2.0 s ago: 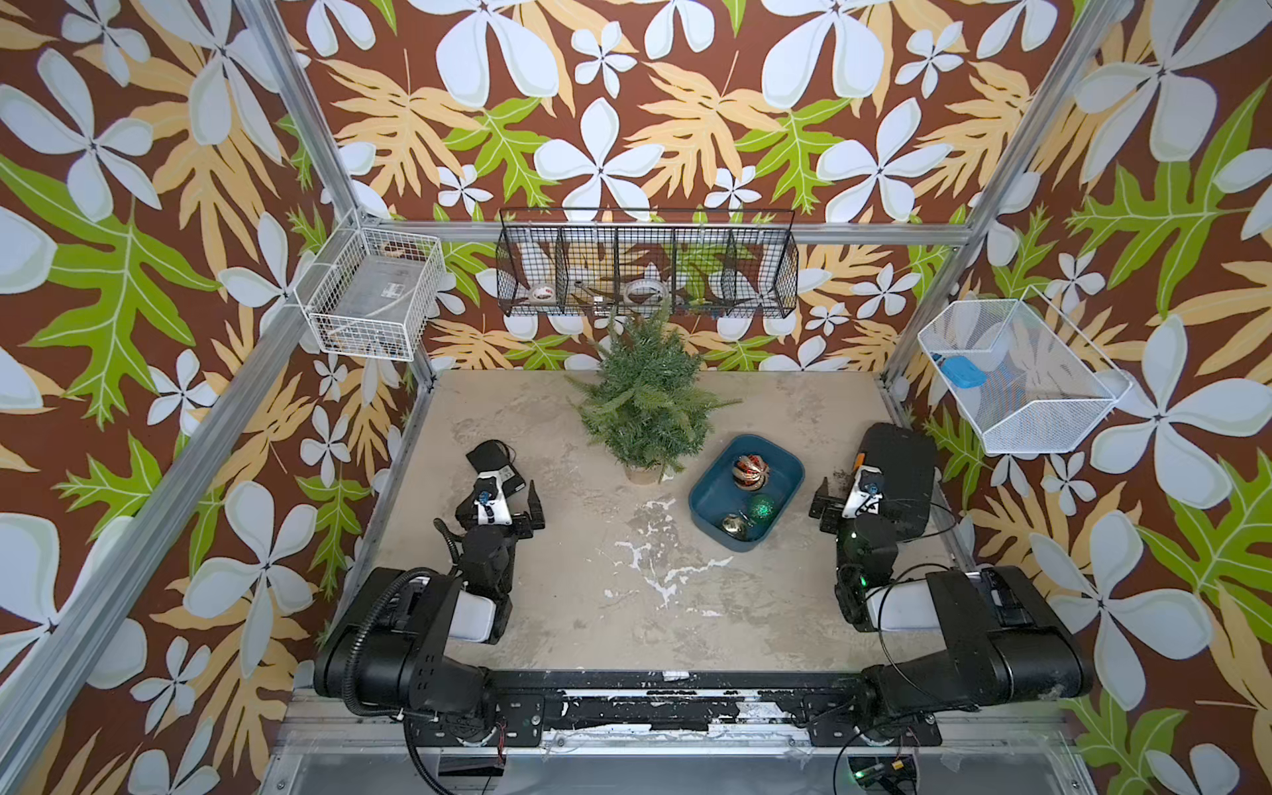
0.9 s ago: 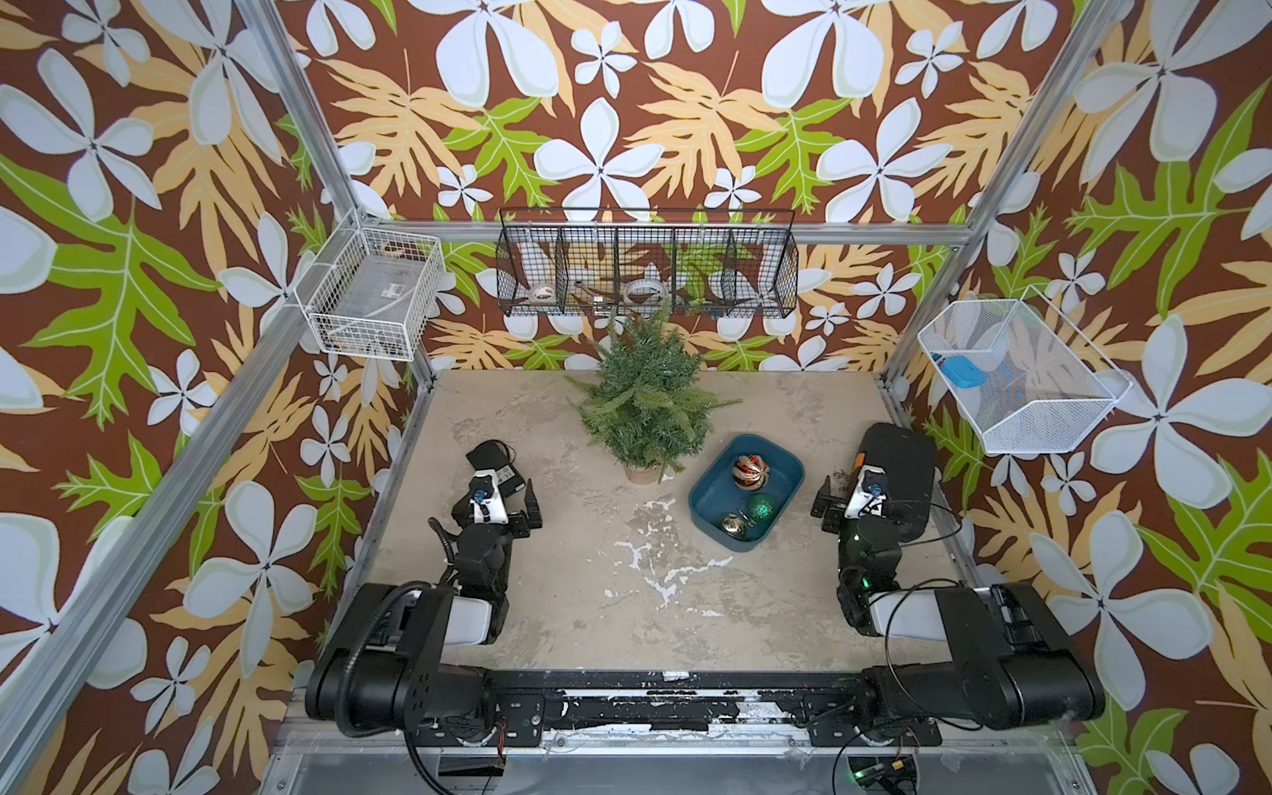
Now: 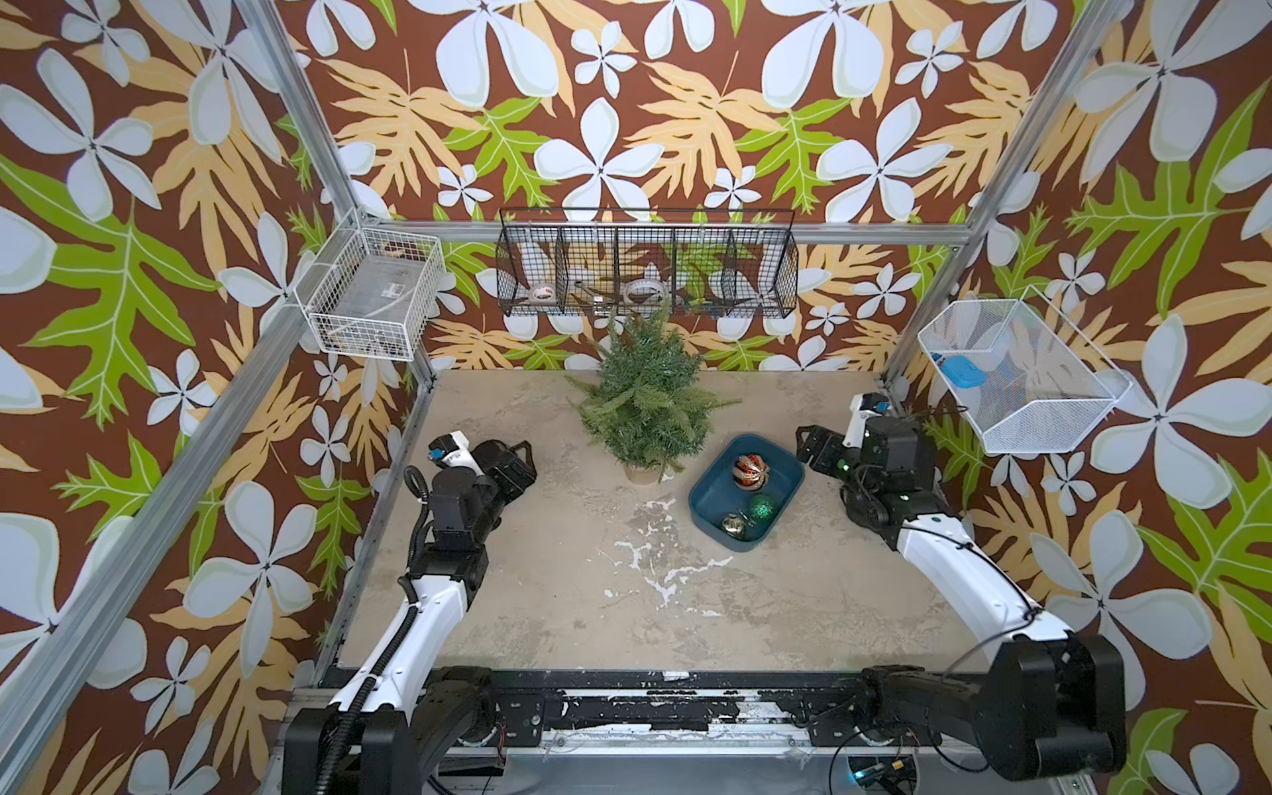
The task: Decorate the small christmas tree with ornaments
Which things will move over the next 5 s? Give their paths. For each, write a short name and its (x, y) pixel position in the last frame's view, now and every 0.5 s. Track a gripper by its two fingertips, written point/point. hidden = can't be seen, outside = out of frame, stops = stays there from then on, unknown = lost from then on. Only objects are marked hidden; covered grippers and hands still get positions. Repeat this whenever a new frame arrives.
red and gold striped ornament: (749, 471) (749, 471) (749, 471) (749, 471) (751, 462) (757, 437) (743, 442) (733, 446) stops
robot's left gripper: (498, 468)/(529, 446) (553, 507)/(580, 492) (553, 508)/(580, 494) (553, 509)/(580, 494) (553, 509)/(580, 494) (557, 483)/(582, 472) (591, 463)/(602, 462) (632, 460)/(642, 461) (658, 448)/(670, 451) (679, 451)/(690, 455) (690, 447)/(698, 452)
robot's right gripper: (798, 432)/(835, 445) (747, 462)/(784, 469) (734, 469)/(772, 475) (733, 471)/(769, 476) (738, 464)/(768, 469) (742, 444)/(768, 444) (731, 456)/(746, 445) (725, 457)/(736, 445) stops

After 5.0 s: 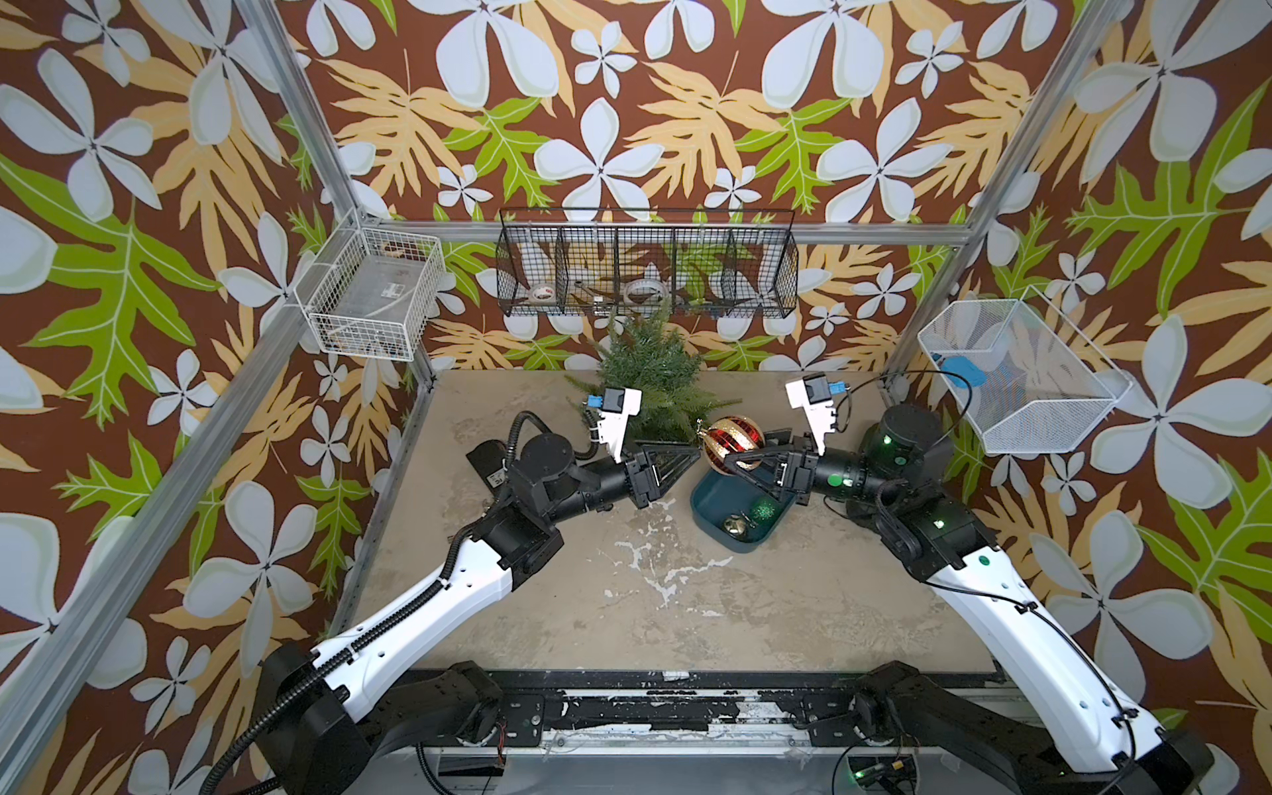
red and gold striped ornament: (731, 445) (733, 445) (733, 445) (734, 445) (737, 440) (729, 427) (718, 417) (708, 407) stops
robot's left gripper: (691, 447)/(698, 452) (694, 446)/(695, 447) (693, 441)/(699, 445) (697, 444)/(698, 445) (689, 435)/(691, 436) (678, 421)/(680, 422) (665, 410)/(667, 411) stops
robot's right gripper: (726, 459)/(732, 445) (728, 459)/(733, 445) (728, 459)/(733, 444) (729, 459)/(733, 444) (729, 455)/(736, 440) (720, 440)/(728, 427) (708, 428)/(717, 418) (699, 418)/(709, 409) stops

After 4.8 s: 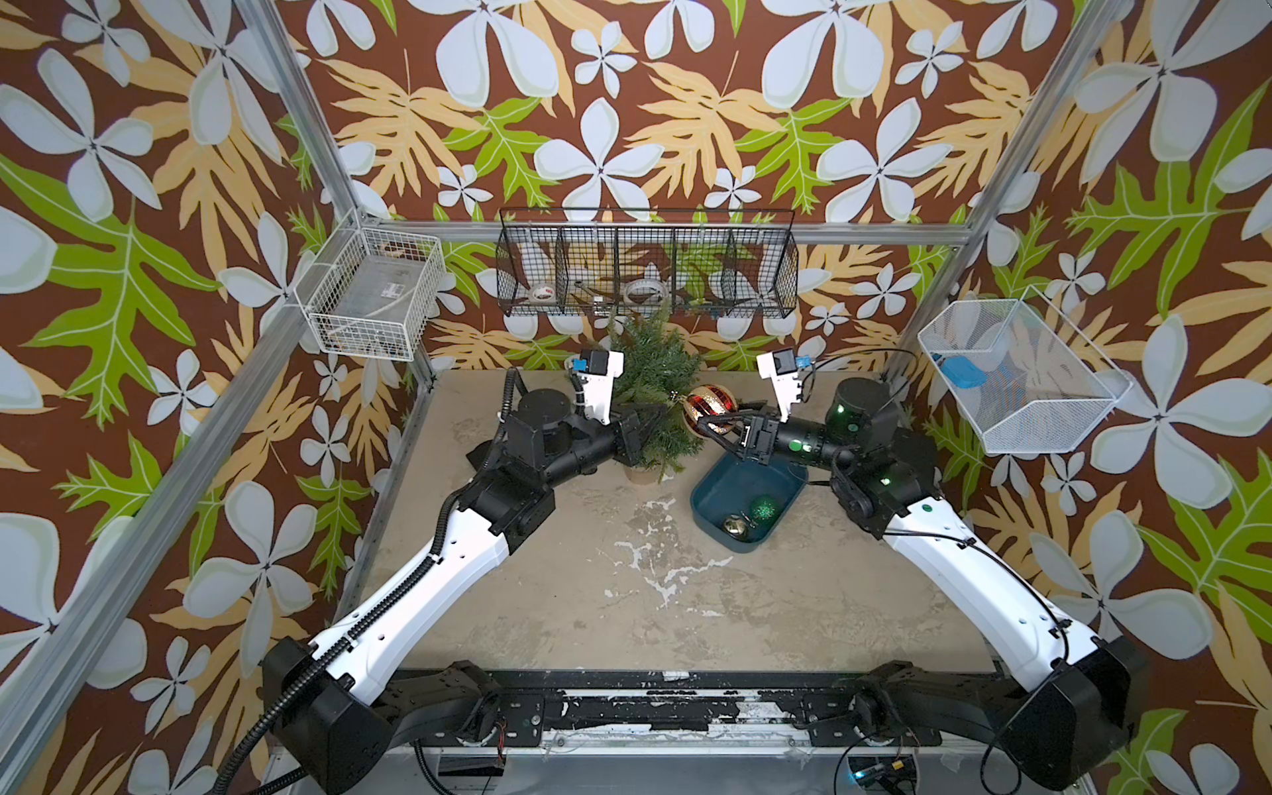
red and gold striped ornament: (710, 411) (705, 408) (708, 411) (659, 431) (646, 445) (664, 453) (664, 454) stops
robot's left gripper: (664, 408)/(666, 408) (662, 406)/(664, 406) (661, 399)/(663, 399) (654, 401)/(656, 401) (649, 406)/(655, 407) (638, 413)/(653, 416) (620, 421)/(647, 426) (591, 449)/(625, 455) (568, 512)/(600, 515) (581, 537)/(608, 538) (583, 540)/(610, 541)
robot's right gripper: (700, 421)/(712, 412) (695, 416)/(707, 408) (696, 419)/(711, 411) (707, 422)/(724, 412) (713, 429)/(730, 418) (718, 435)/(737, 424) (736, 435)/(762, 425) (757, 446)/(792, 443) (759, 473)/(795, 473) (754, 501)/(788, 498) (753, 506)/(783, 503)

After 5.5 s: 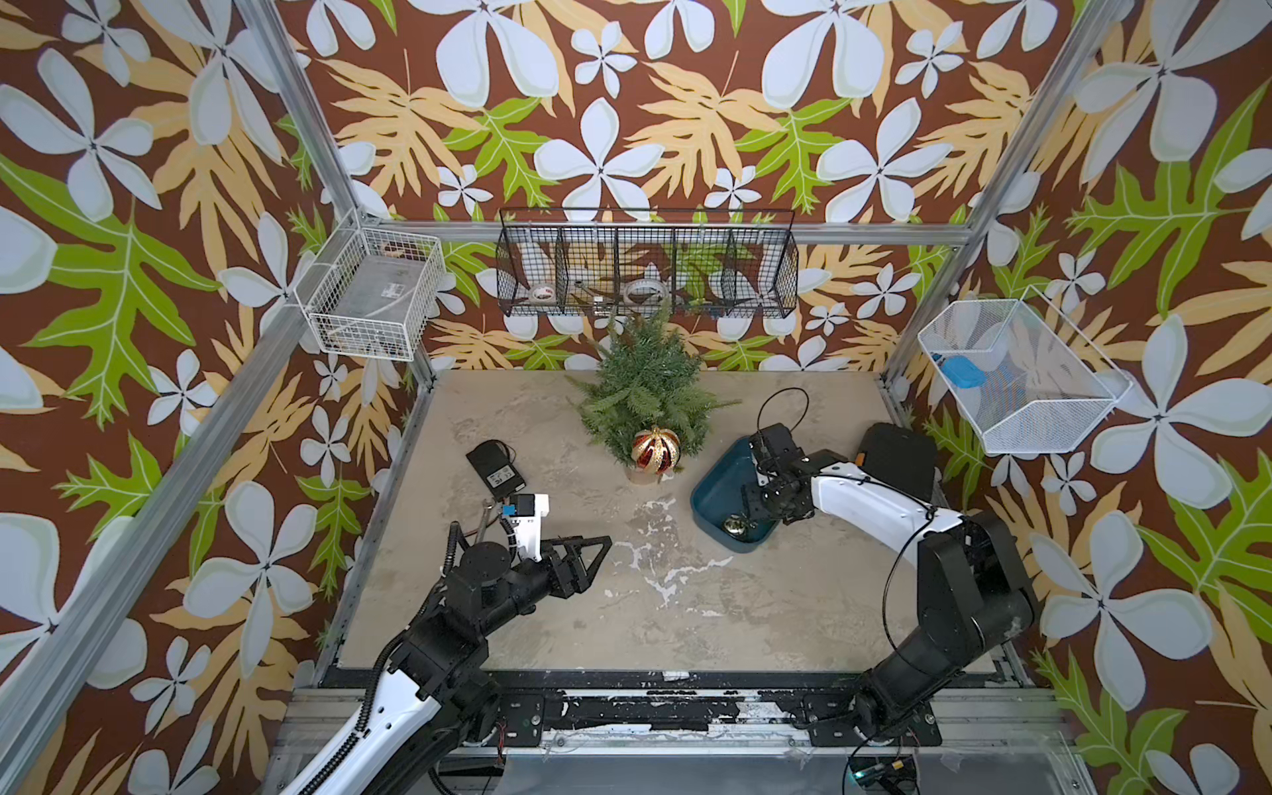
green glitter ornament: (761, 509) hidden hidden (757, 479) (770, 456) (775, 435) (775, 419) (765, 405) (727, 388) (685, 384) (642, 380)
robot's left gripper: (584, 540)/(611, 541) (585, 539)/(610, 540) (585, 539)/(609, 539) (585, 536)/(610, 536) (589, 527)/(614, 526) (594, 515)/(615, 517) (599, 499)/(612, 501) (589, 453)/(603, 457) (606, 446)/(618, 450) (594, 443)/(602, 446) (606, 441)/(612, 450)
robot's right gripper: (749, 510)/(778, 506) (739, 510)/(768, 507) (735, 511)/(764, 508) (738, 492)/(763, 490) (755, 456)/(783, 455) (764, 443)/(790, 440) (758, 427)/(782, 422) (751, 415)/(771, 408) (709, 400)/(728, 389) (653, 397)/(673, 383) (628, 394)/(648, 380)

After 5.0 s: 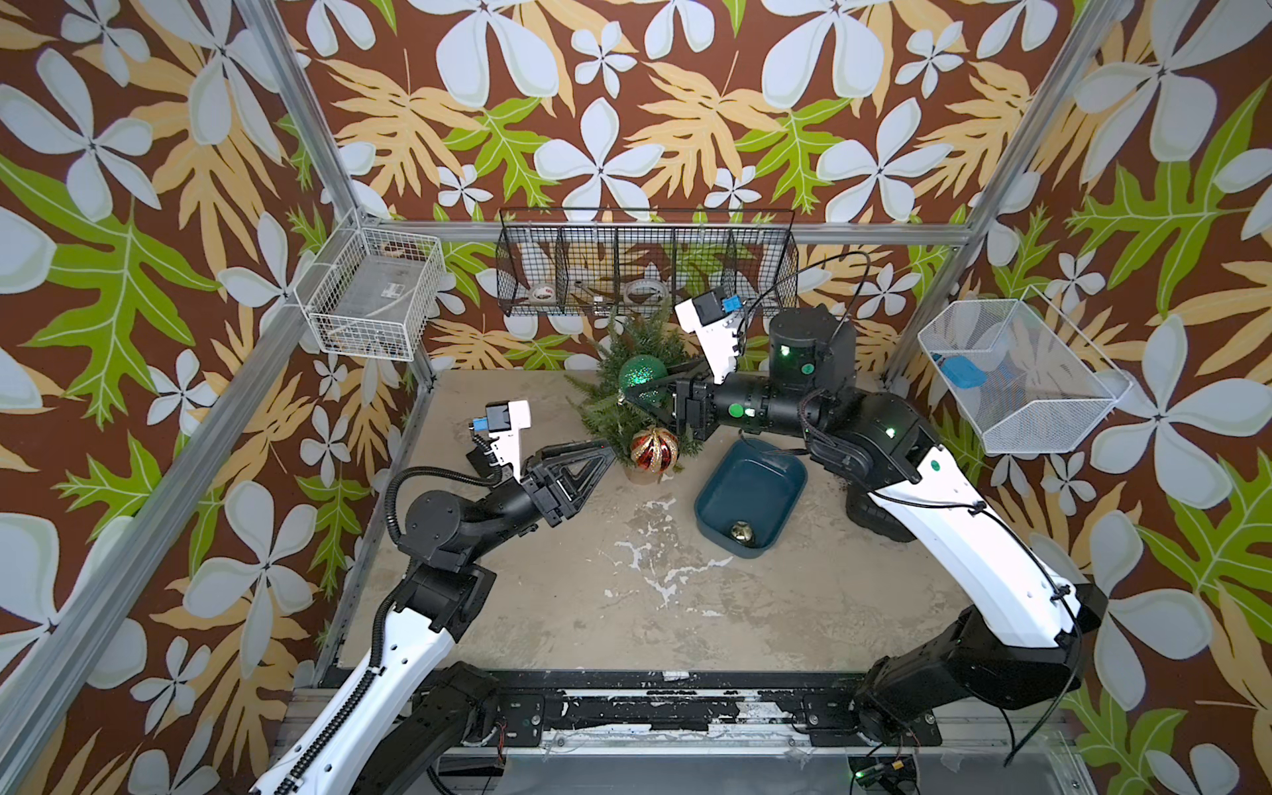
green glitter ornament: (642, 380) (629, 379) (630, 381) (630, 382) (629, 384) (624, 391) (615, 392) stops
robot's left gripper: (607, 441)/(612, 450) (607, 437)/(612, 448) (608, 429)/(613, 438) (610, 433)/(613, 438) (611, 434)/(612, 437) (606, 436)/(607, 436) (588, 434)/(589, 434) (579, 431)/(581, 431) (585, 429)/(586, 429) stops
robot's right gripper: (628, 394)/(648, 380) (615, 394)/(635, 380) (615, 397)/(634, 382) (616, 397)/(635, 382) (616, 400)/(636, 385) (610, 403)/(630, 389) (599, 406)/(621, 393) stops

